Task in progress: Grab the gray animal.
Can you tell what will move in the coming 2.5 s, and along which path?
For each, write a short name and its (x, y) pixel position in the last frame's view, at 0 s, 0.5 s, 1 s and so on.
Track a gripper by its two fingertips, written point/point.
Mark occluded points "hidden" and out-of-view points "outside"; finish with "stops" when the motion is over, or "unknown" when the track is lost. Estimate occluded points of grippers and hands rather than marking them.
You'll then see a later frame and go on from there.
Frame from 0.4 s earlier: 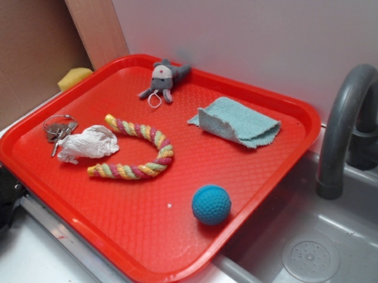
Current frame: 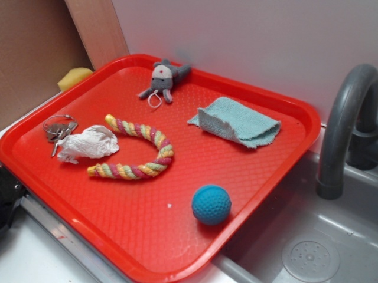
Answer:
gray plush bunny: (165, 78) (165, 78) (165, 78) (165, 78) (167, 78) (142, 76)
robot's right gripper: outside (3, 30)/(25, 33) (90, 45)/(116, 46) (142, 70)/(167, 77) (166, 81)/(188, 88) (124, 67)/(145, 72)

